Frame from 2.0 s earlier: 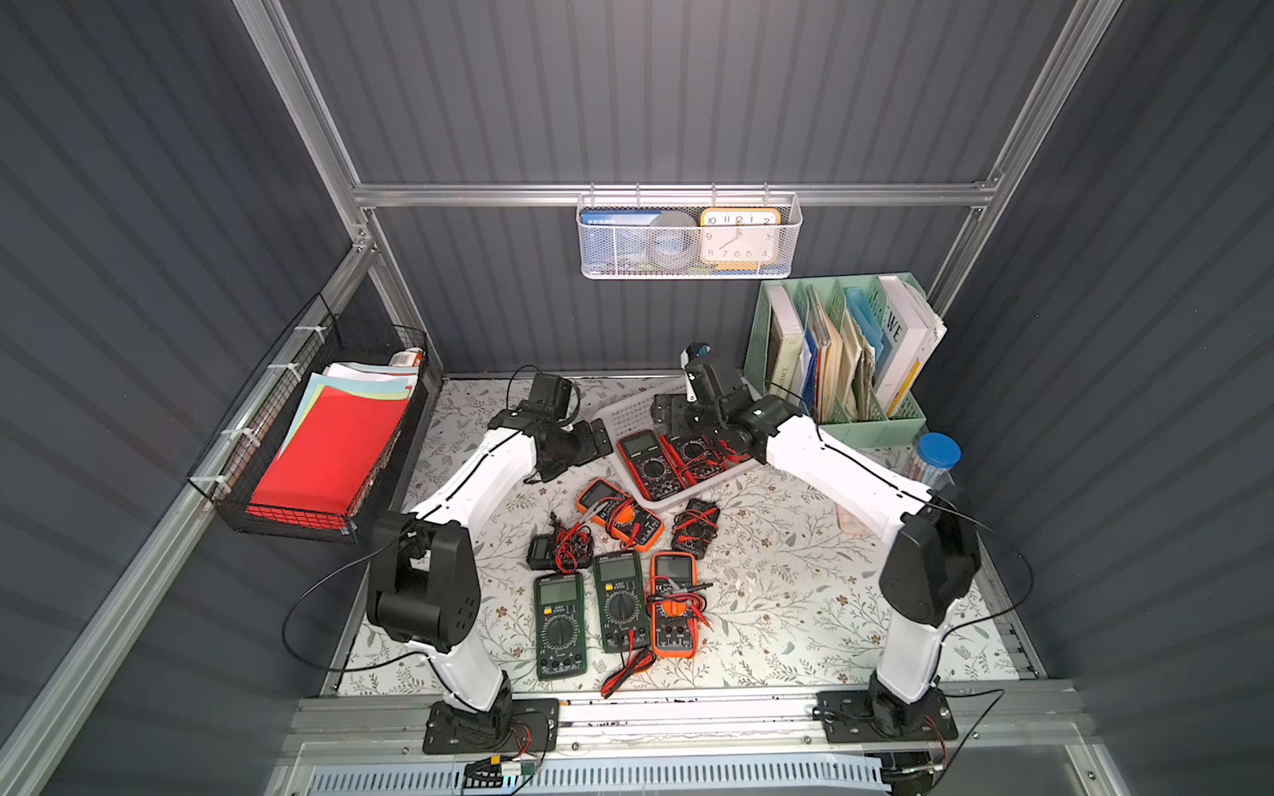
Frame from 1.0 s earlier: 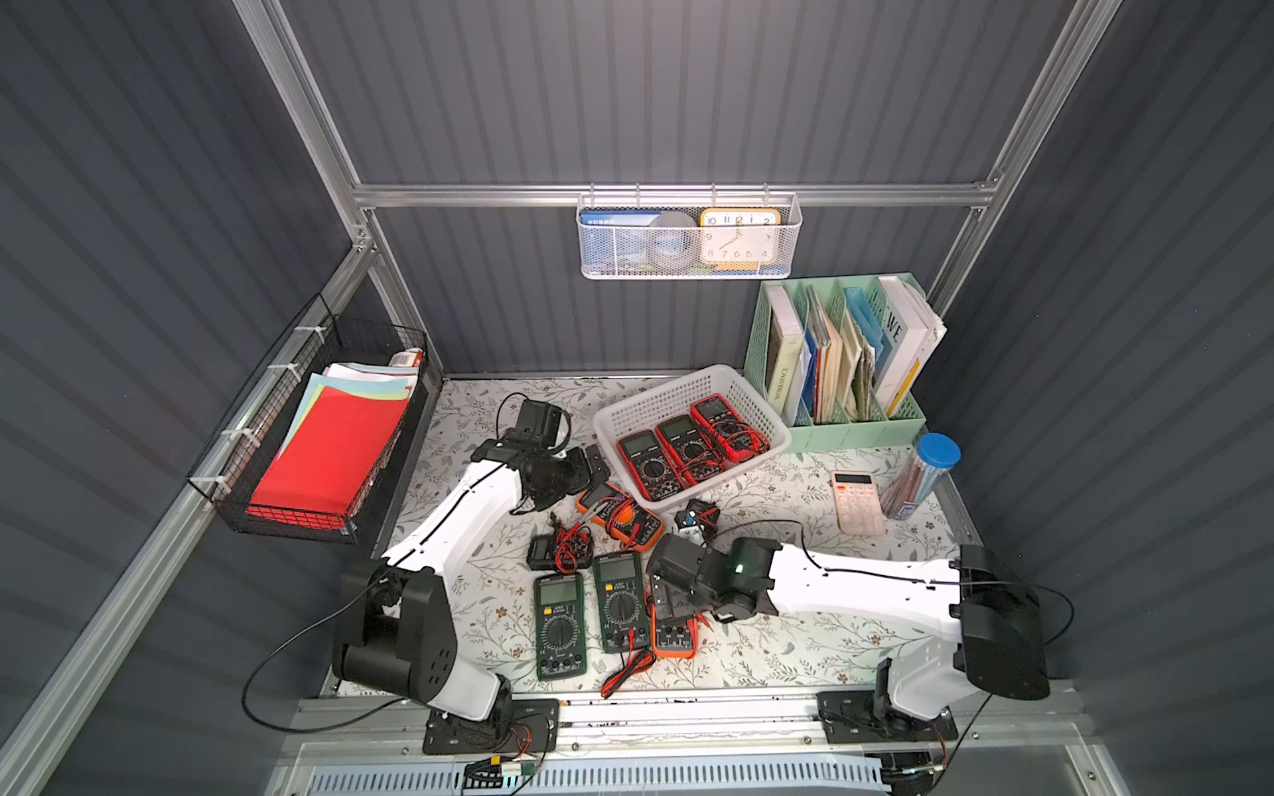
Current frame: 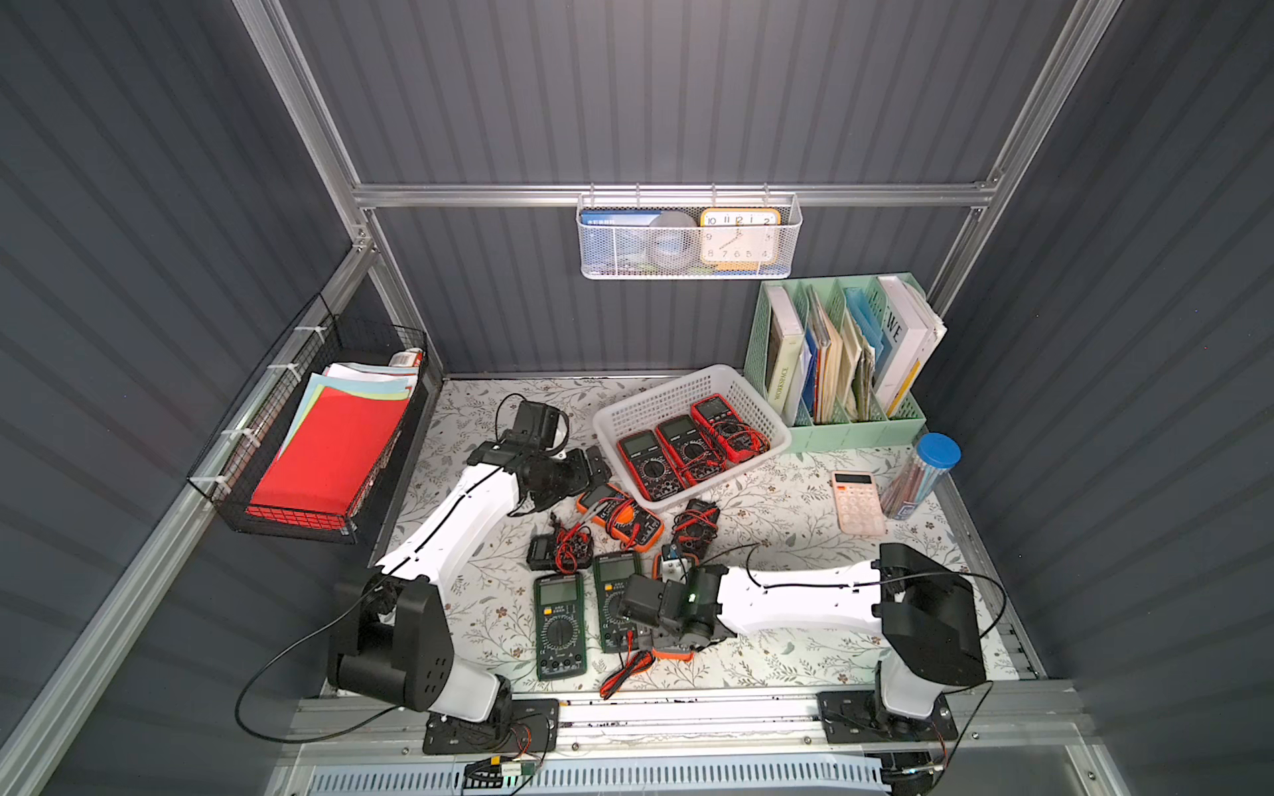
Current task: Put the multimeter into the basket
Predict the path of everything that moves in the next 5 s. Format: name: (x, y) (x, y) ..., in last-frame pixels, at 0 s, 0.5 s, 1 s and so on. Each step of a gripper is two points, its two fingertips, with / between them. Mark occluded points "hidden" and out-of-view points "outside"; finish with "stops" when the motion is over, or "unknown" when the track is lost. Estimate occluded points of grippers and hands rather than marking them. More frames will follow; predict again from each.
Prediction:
orange multimeter with wrapped leads: (673, 607) (673, 606) (676, 605) (682, 603) (691, 599) (692, 599) (697, 607) (713, 579) (733, 476) (732, 410) (729, 409)
robot's left gripper: (566, 489)/(608, 470) (566, 489)/(608, 470) (566, 489)/(608, 471) (566, 489)/(608, 472) (566, 489)/(607, 472) (565, 489)/(607, 471) (565, 488)/(607, 470) (567, 479)/(609, 461) (586, 461)/(628, 447) (597, 452)/(641, 442) (596, 452)/(640, 442)
robot's right gripper: (649, 627)/(701, 619) (650, 635)/(704, 624) (647, 644)/(699, 633) (647, 641)/(699, 632) (665, 634)/(715, 630) (668, 625)/(719, 620) (679, 632)/(723, 626) (695, 636)/(740, 626) (716, 498)/(761, 499) (710, 431)/(749, 428) (710, 431)/(745, 422)

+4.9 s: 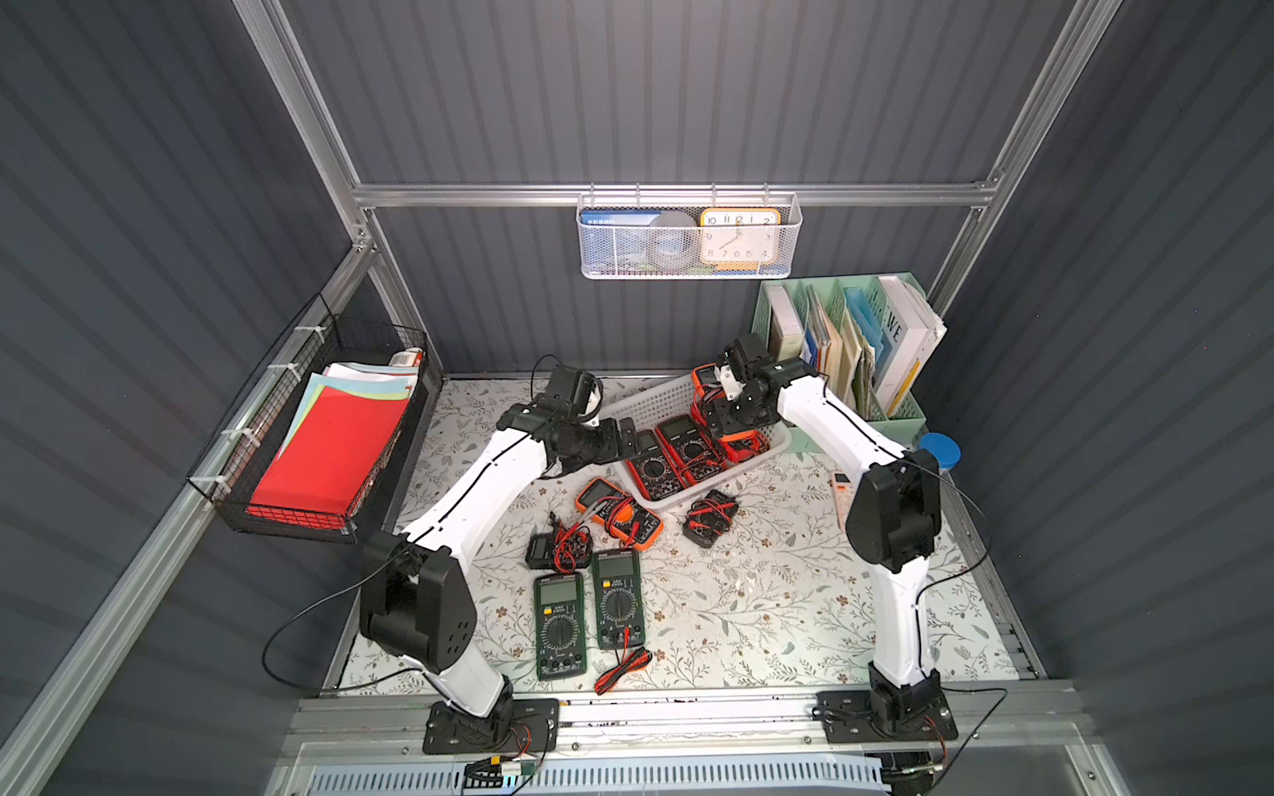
dark green multimeter with leads: (619, 599) (619, 599) (619, 599) (619, 599) (619, 599) (619, 599) (619, 599) (619, 599) (632, 604) (650, 571) (674, 482)
robot's left gripper: (596, 454)/(640, 443) (596, 453)/(640, 442) (596, 453)/(640, 442) (590, 460)/(633, 448) (540, 471)/(584, 450) (509, 490)/(550, 463) (503, 489)/(544, 461) (502, 492)/(543, 464) (506, 491)/(546, 463) (524, 494)/(563, 468) (559, 488)/(599, 466)
robot's right gripper: (709, 429)/(744, 421) (719, 439)/(754, 427) (724, 427)/(765, 414) (720, 410)/(764, 402) (649, 512)/(696, 495) (606, 575)/(657, 562) (595, 591)/(646, 581) (593, 603)/(643, 593) (605, 607)/(649, 599) (625, 591)/(671, 578) (670, 495)/(716, 485)

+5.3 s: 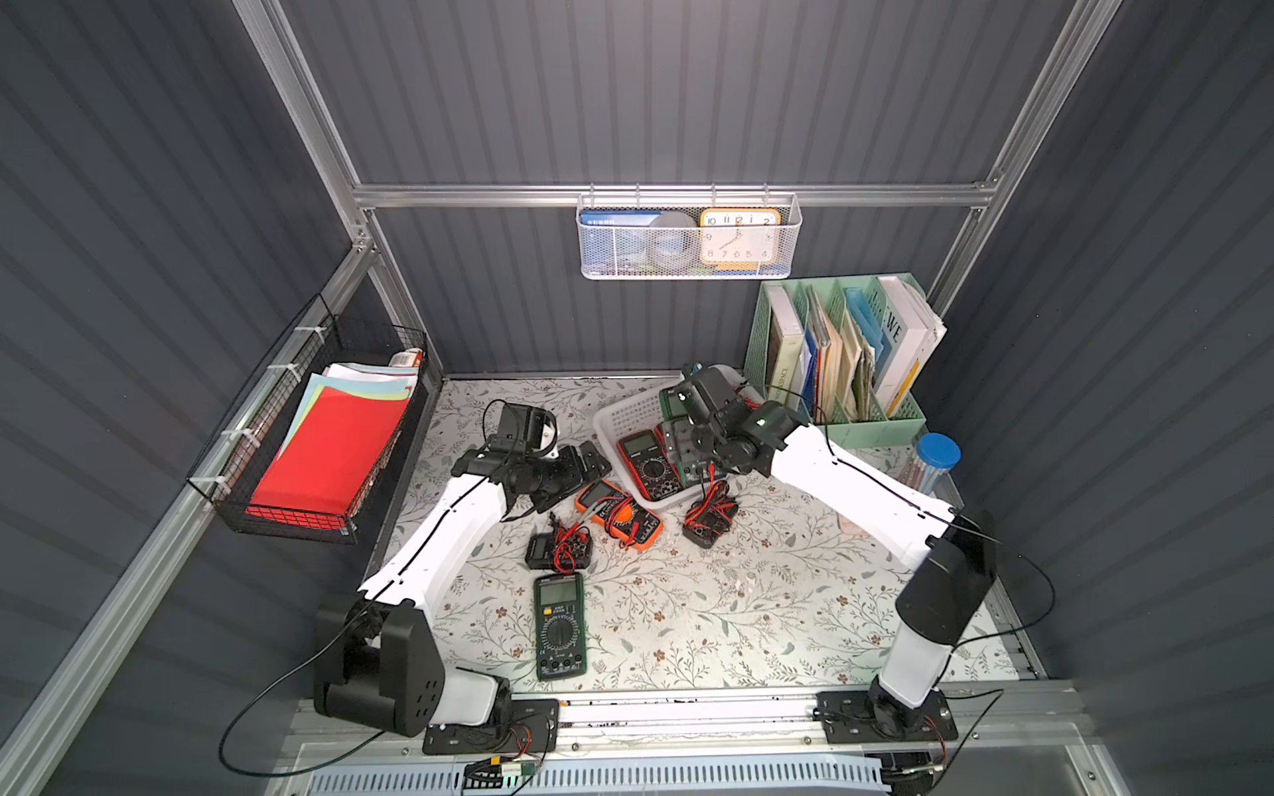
dark green multimeter with leads: (687, 434) (685, 406) (687, 425) (688, 433) stops
robot's left gripper: (569, 486)/(608, 465) (574, 482)/(612, 461) (575, 479)/(613, 458) (577, 474)/(615, 453) (577, 473)/(616, 453) (560, 483)/(601, 461) (509, 493)/(550, 463) (463, 500)/(500, 462) stops
robot's right gripper: (668, 438)/(711, 428) (669, 400)/(706, 385) (672, 433)/(704, 414) (671, 437)/(703, 418) (669, 437)/(705, 417) (658, 400)/(702, 388) (591, 531)/(640, 513) (534, 595)/(587, 580) (527, 606)/(580, 595) (532, 612)/(585, 604) (532, 614)/(580, 608)

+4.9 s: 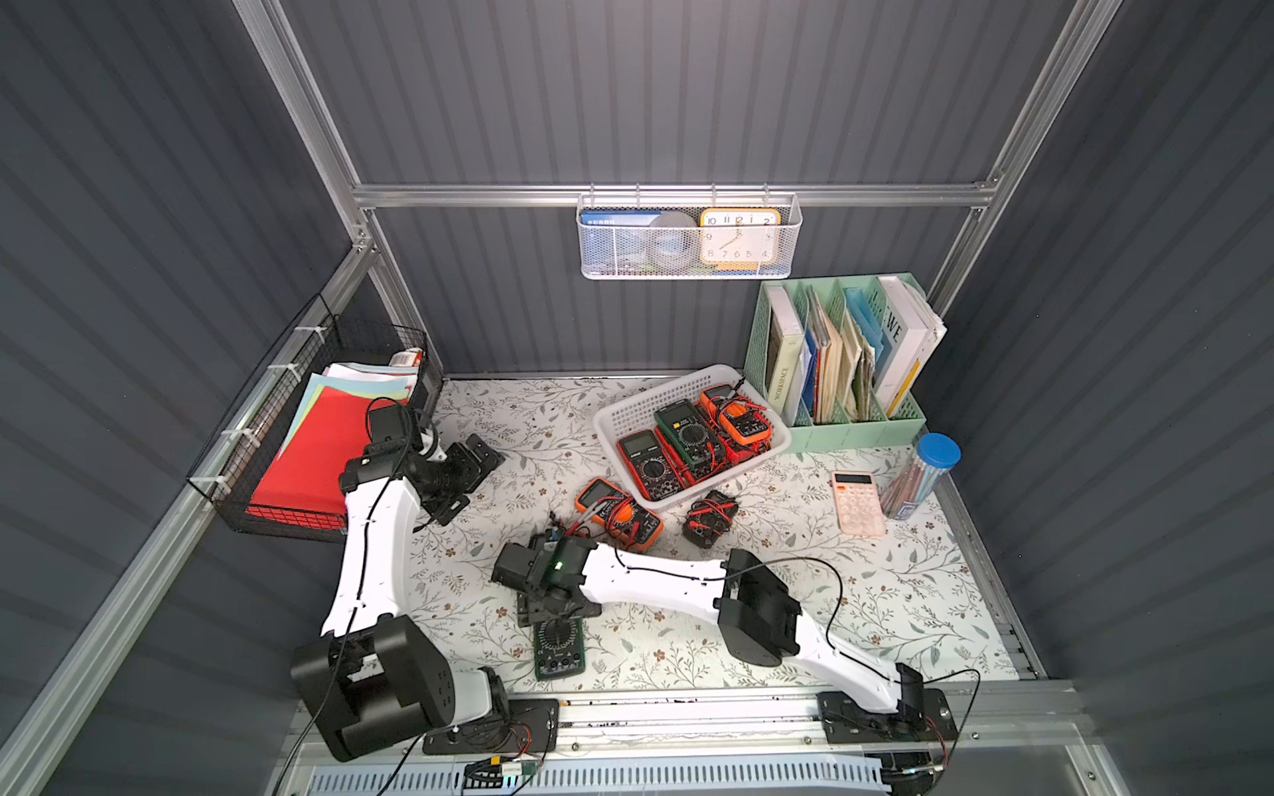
dark green multimeter without leads: (557, 627) (577, 629) (607, 573) (652, 482) (668, 430) (658, 438) (652, 457) stops
robot's left gripper: (464, 496)/(498, 458) (465, 495)/(499, 458) (494, 502)/(527, 468) (520, 507)/(552, 474) (556, 501)/(591, 474) (559, 494)/(594, 468) (559, 494)/(595, 468) (559, 494)/(595, 468) (544, 506)/(584, 481) stops
robot's right gripper: (532, 614)/(579, 608) (551, 615)/(599, 602) (572, 559)/(622, 546) (634, 461)/(681, 460) (644, 412)/(685, 408) (633, 426)/(671, 417) (632, 447)/(673, 438) (631, 432)/(674, 424) (619, 512)/(662, 495) (623, 509)/(666, 493) (638, 531)/(680, 515)

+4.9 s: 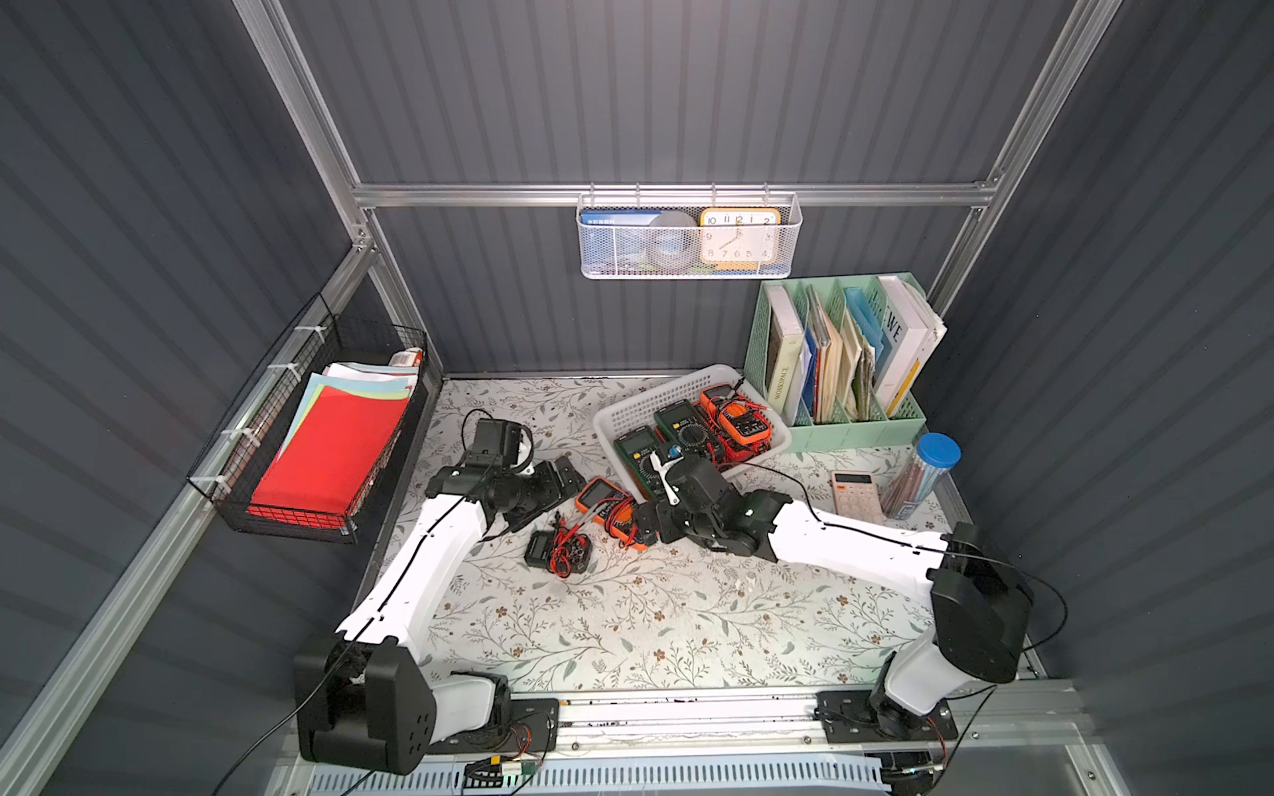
orange and black multimeter: (619, 515) (617, 512) (609, 506) (593, 507) (591, 507) (591, 506) (589, 504) (585, 501) (594, 501) (597, 507) (587, 496)
small black multimeter with red leads: (557, 551) (557, 551) (553, 550) (536, 544) (528, 539) (528, 539) (523, 542) stops
robot's left gripper: (542, 504)/(583, 480) (544, 504)/(584, 480) (545, 503)/(585, 480) (545, 503)/(585, 480) (544, 500)/(584, 477) (535, 495)/(576, 471) (532, 489)/(572, 464) (522, 478)/(561, 449) stops
robot's right gripper: (633, 518)/(676, 501) (635, 547)/(677, 532) (614, 542)/(654, 528) (575, 558)/(615, 539) (571, 528)/(615, 511) (564, 518)/(609, 505) (565, 536)/(609, 523) (556, 531)/(599, 519) (586, 527)/(610, 522) (590, 532)/(610, 530) (580, 521)/(599, 521)

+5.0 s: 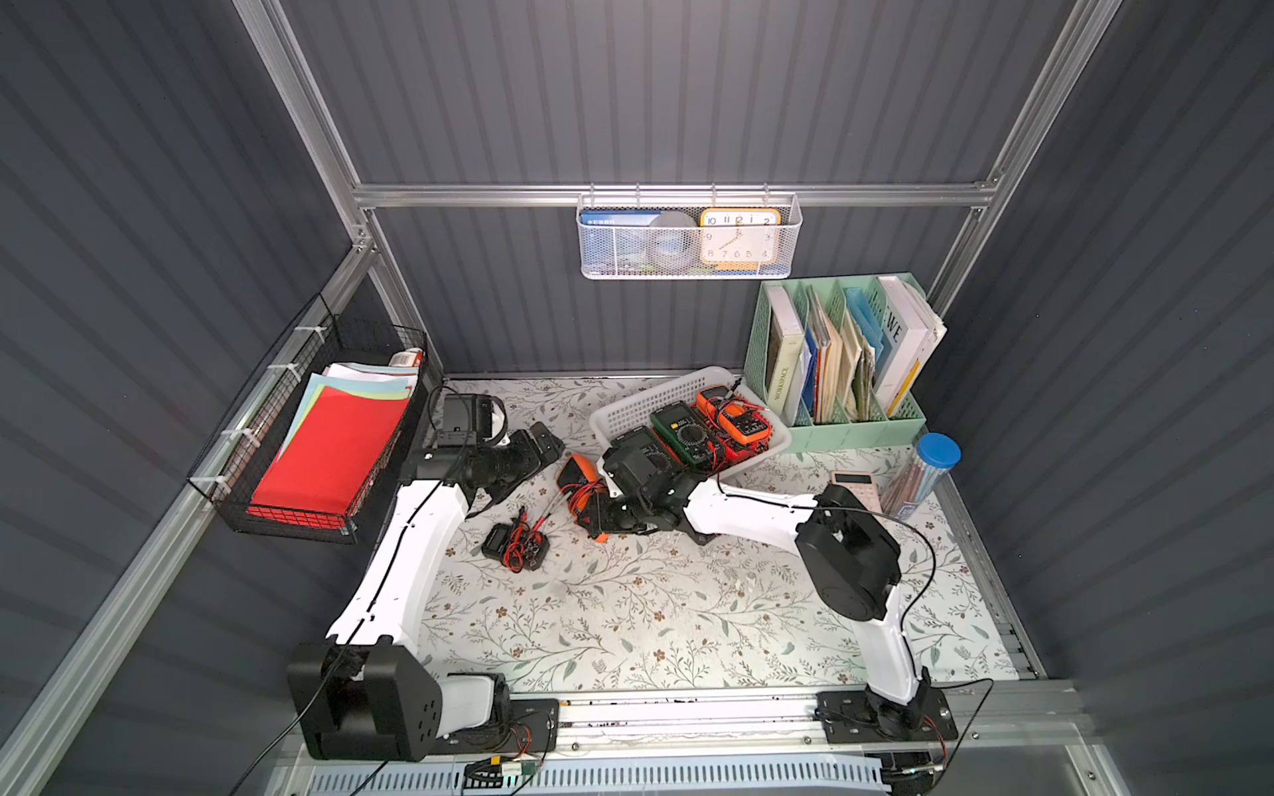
orange and black multimeter: (587, 496) (583, 503) (600, 454) (659, 425) (687, 428) stops
robot's right gripper: (580, 521)/(599, 521) (573, 527)/(591, 529) (583, 476)/(600, 478) (653, 436)/(670, 442) (664, 450)/(680, 456) (684, 448)/(699, 456) (685, 432)/(716, 449) (713, 402)/(750, 417) (653, 453)/(691, 460) (656, 461)/(696, 467) (685, 409)/(723, 420)

